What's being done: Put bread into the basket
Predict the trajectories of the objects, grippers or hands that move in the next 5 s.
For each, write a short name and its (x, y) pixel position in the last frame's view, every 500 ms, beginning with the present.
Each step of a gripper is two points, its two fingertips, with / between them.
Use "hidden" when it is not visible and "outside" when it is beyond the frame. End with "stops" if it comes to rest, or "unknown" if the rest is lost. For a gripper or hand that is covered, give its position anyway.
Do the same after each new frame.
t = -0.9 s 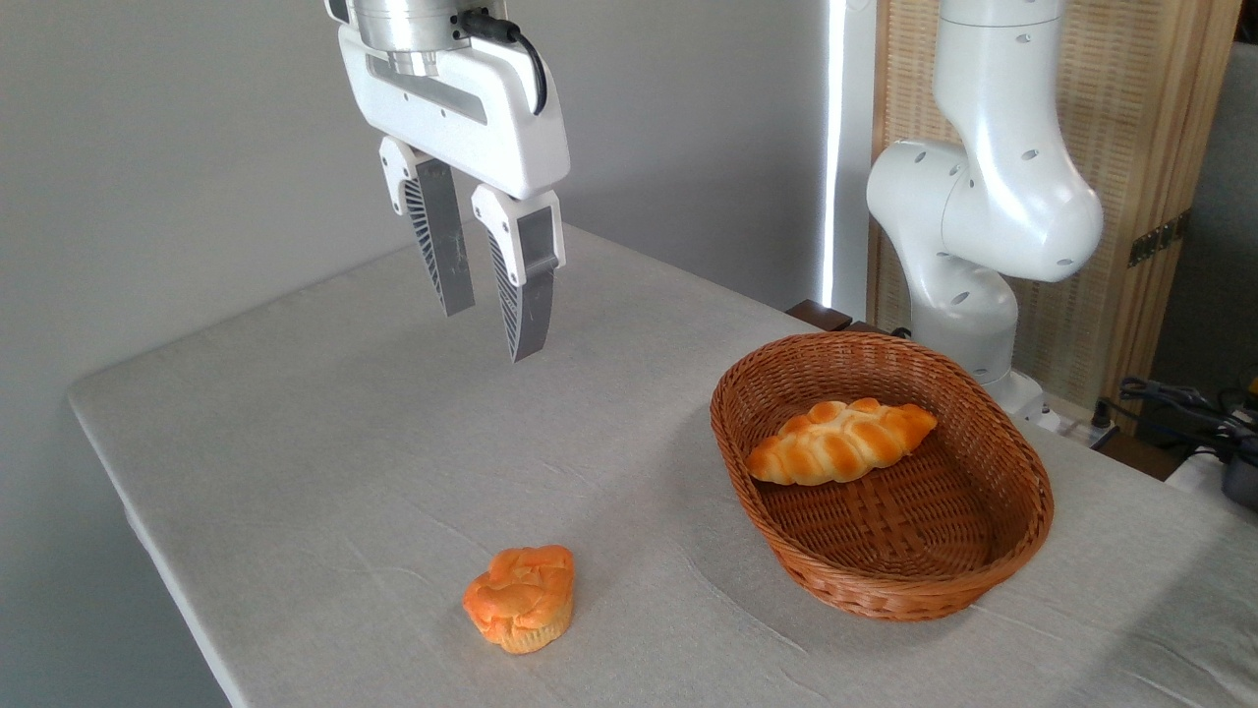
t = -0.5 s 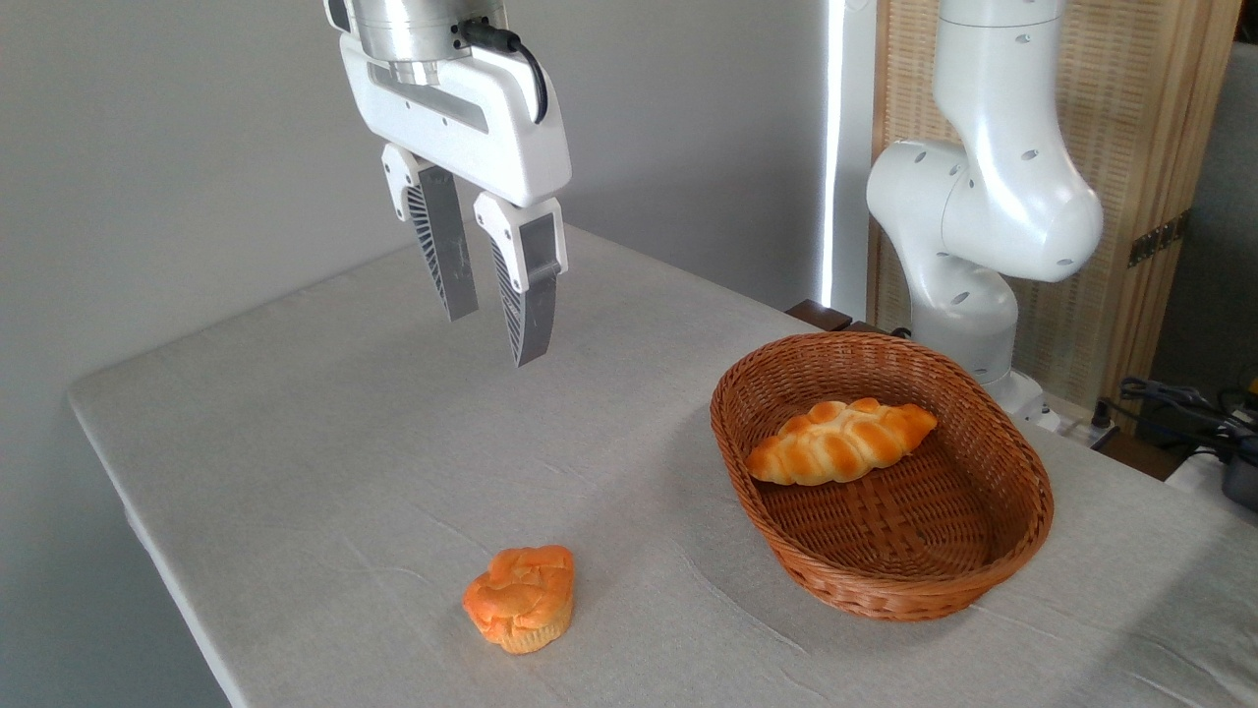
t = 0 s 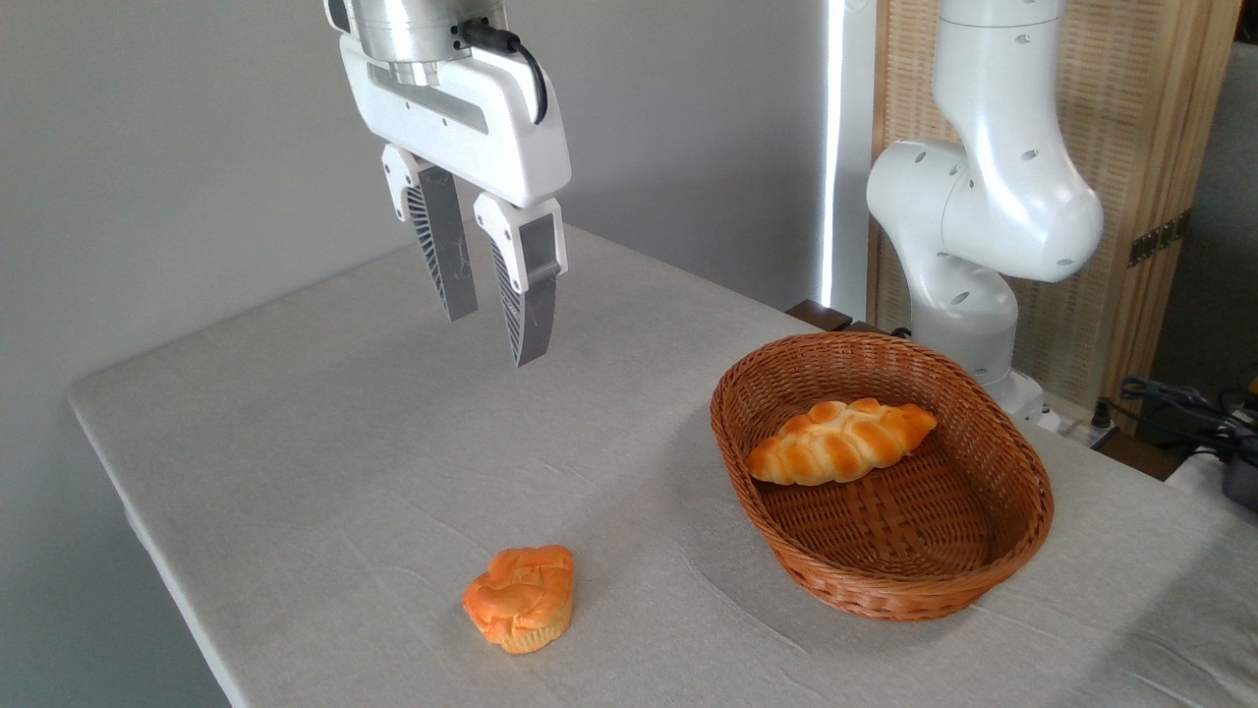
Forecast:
orange muffin-shaped bread: (521, 598) (521, 598) (521, 598) (552, 598) (552, 598) (544, 594) (503, 568) (664, 382) (871, 427) (888, 475) (887, 478)
white two-finger robot gripper: (464, 315)/(531, 362) (468, 413)/(527, 464) (480, 511)/(531, 566) (503, 561)/(556, 614) (513, 568)/(554, 610) (509, 561)/(544, 600) (478, 549)/(495, 564) (647, 364)/(651, 376) (850, 410)/(856, 424) (870, 459)/(878, 480) (863, 451)/(883, 498)

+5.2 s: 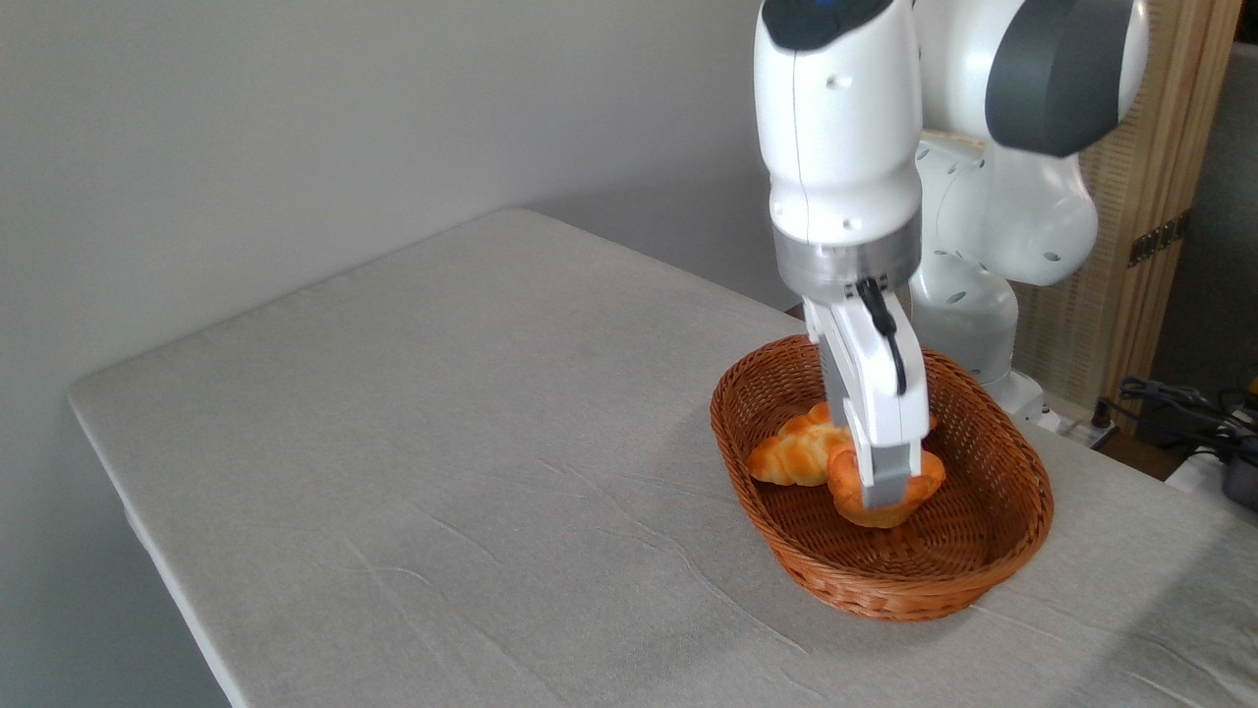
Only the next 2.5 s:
white two-finger robot gripper: (861, 448)/(884, 505) (617, 293)/(670, 358) (438, 297)/(491, 354) (434, 310)/(495, 362) (451, 320)/(517, 369) (464, 323)/(531, 372)

